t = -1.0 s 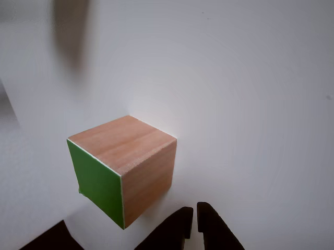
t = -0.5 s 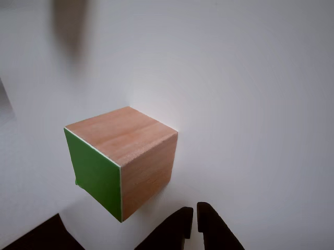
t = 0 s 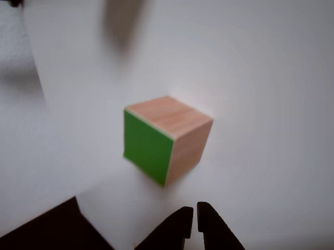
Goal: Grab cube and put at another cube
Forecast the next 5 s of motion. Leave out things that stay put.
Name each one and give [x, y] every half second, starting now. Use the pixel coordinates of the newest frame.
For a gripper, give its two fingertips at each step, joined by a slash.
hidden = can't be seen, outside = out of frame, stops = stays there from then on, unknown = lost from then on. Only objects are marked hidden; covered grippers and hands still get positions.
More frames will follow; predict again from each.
wooden cube with green face: [166, 137] [169, 109] [145, 156] [130, 204] [144, 225] [144, 224] [144, 224] [144, 224] [144, 224] [139, 211] [86, 48]
black robot gripper: [190, 207]/[200, 203] [62, 205]/[201, 199] [22, 217]/[201, 199] [27, 215]/[201, 199] [88, 204]/[202, 201] [88, 204]/[202, 199] [88, 204]/[202, 199] [88, 204]/[202, 199] [88, 204]/[202, 199] [49, 209]/[202, 199] [15, 220]/[201, 199]

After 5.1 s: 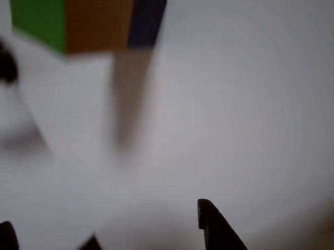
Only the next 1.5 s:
black robot gripper: [8, 222]/[201, 199] [68, 211]/[200, 201] [158, 201]/[200, 202] [182, 206]/[200, 203]

